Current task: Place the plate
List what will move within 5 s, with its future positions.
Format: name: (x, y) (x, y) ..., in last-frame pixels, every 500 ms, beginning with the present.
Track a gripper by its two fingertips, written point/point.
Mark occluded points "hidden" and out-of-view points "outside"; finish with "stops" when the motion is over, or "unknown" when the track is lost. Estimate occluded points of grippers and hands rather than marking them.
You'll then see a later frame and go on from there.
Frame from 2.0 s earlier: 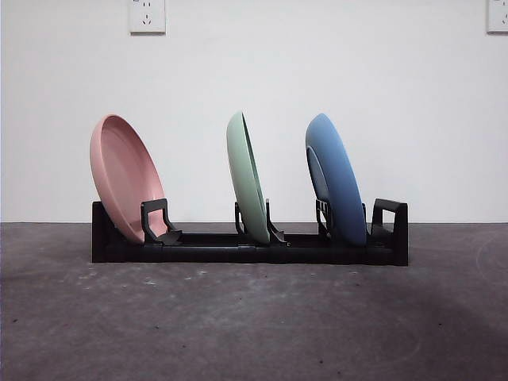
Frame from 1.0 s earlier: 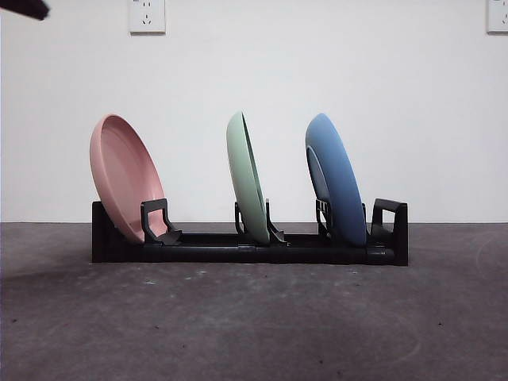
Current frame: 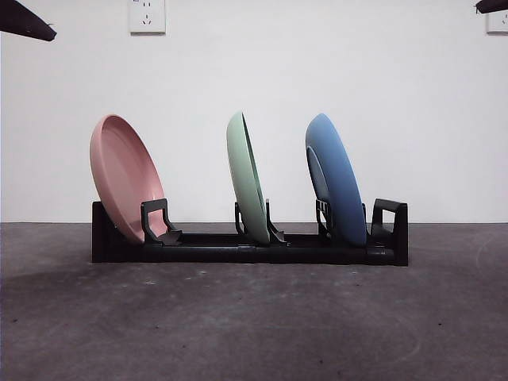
blue plate: (336, 179) (336, 179) (336, 179) (336, 179) (336, 179) (335, 176) (333, 160) (348, 63) (384, 34) (401, 114) (308, 238)
left gripper: (55, 36)/(102, 0) (55, 37)/(101, 0) (44, 13)/(89, 0) outside outside outside outside outside outside outside outside
right gripper: (441, 0)/(476, 8) (430, 0)/(468, 29) (359, 7)/(402, 61) (302, 48)/(346, 103) (293, 99)/(328, 130) (308, 118)/(319, 123) (311, 104)/(318, 106) (333, 0)/(341, 0) outside (352, 35)/(362, 27) (231, 244)/(245, 230)

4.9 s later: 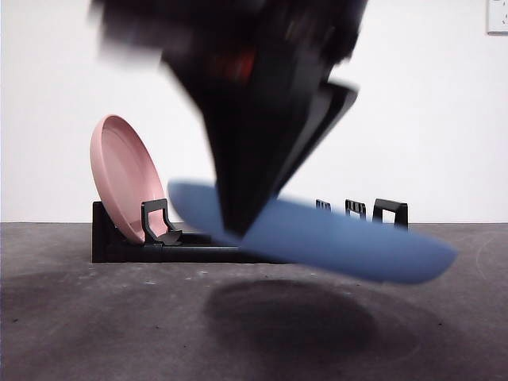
blue plate: (311, 233) (287, 278) (283, 306) (281, 317) stops
pink plate: (128, 179) (128, 179) (128, 179) (128, 179) (128, 179) (128, 179) (128, 179) (124, 178) (120, 152) (129, 70) (140, 0)
left gripper: outside outside outside (19, 83)/(104, 52) (58, 89)/(128, 93) (87, 107)/(131, 128) (97, 121)/(124, 135) (100, 124)/(108, 130) (100, 96)/(107, 102) (84, 49)/(91, 56) outside
right gripper: (234, 236)/(248, 222) (216, 276)/(233, 265) (252, 74)/(308, 119) (358, 0)/(409, 47) outside outside outside outside outside outside outside

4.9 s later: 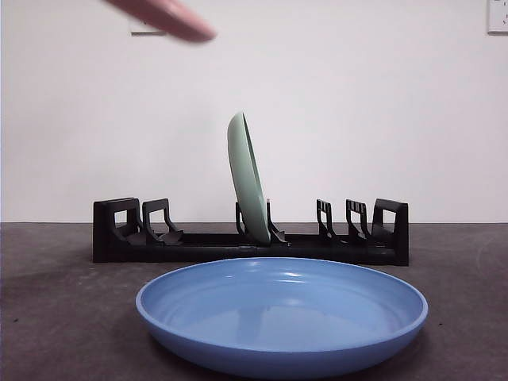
pink plate: (140, 0) hidden (162, 48) (212, 160) (257, 247) (280, 266) (281, 291) (279, 300) stops
left gripper: outside outside outside outside (169, 228)/(180, 224) (188, 239)/(198, 234) (170, 232)/(222, 211) (122, 143)/(196, 98) outside outside outside

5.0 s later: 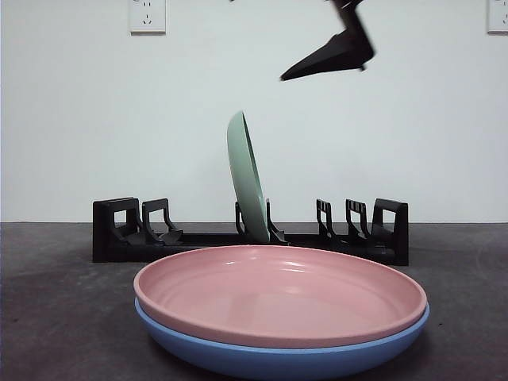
green plate: (248, 177) (248, 177) (245, 172) (267, 86) (294, 42) (286, 127) (281, 221) (282, 276) (283, 288) stops
right gripper: (231, 1)/(281, 79) (214, 99)/(259, 138) (222, 112)/(236, 122) outside outside (183, 144)/(198, 133) (186, 216)/(201, 204) (177, 281)/(217, 249) (215, 148)/(286, 132) outside outside

